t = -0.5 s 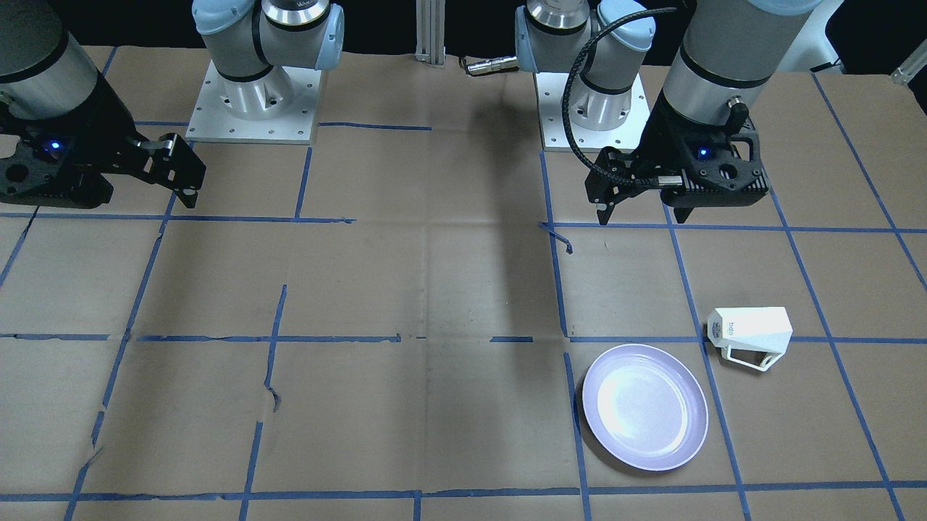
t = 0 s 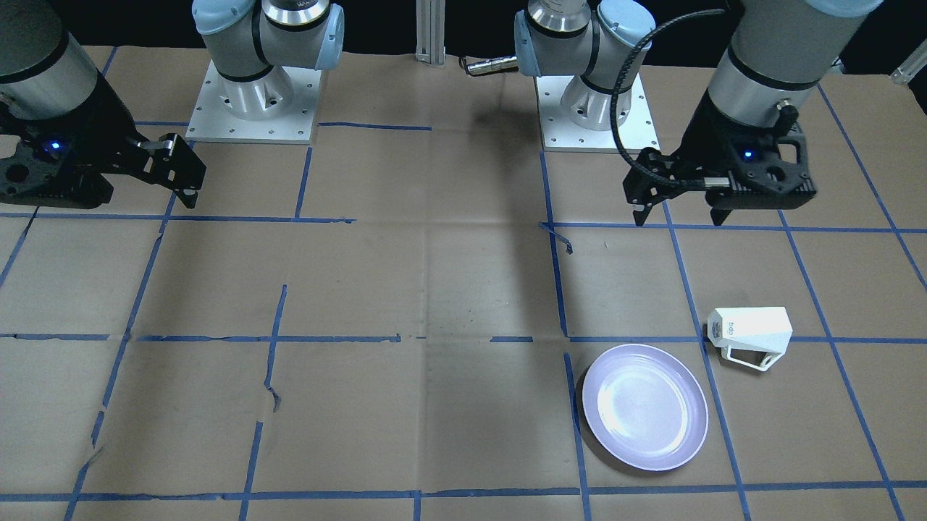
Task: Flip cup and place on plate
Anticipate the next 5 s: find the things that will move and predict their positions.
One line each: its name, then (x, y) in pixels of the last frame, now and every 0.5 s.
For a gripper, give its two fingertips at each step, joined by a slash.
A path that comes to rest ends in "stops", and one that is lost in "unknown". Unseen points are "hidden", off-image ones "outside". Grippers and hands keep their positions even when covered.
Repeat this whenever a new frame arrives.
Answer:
white angular cup: (750, 334) (750, 334) (750, 334) (750, 334) (750, 334) (750, 334) (750, 334) (753, 332) (759, 327) (721, 358) (684, 388)
robot's left gripper: (713, 221)/(642, 221) (828, 218)/(761, 215) (896, 239)/(843, 228) (898, 278)/(859, 262) (860, 304)/(835, 288) (817, 318)/(801, 299) (776, 323)/(767, 308) (758, 312)/(756, 306) (763, 309)/(761, 307) (732, 336)/(728, 334) (676, 361)/(671, 359)

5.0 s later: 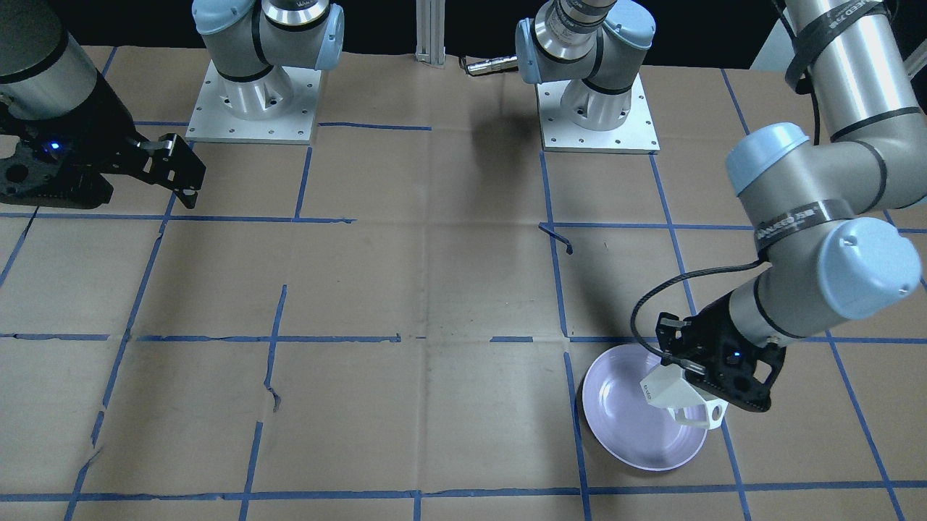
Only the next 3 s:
white angular cup: (681, 391) (670, 393) (659, 394) stops
robot's left gripper: (673, 362)/(668, 360) (643, 373)/(639, 371) (644, 378)/(625, 368) (672, 364)/(616, 338) (661, 281)/(594, 264) (640, 216)/(570, 208) (638, 185)/(570, 183)

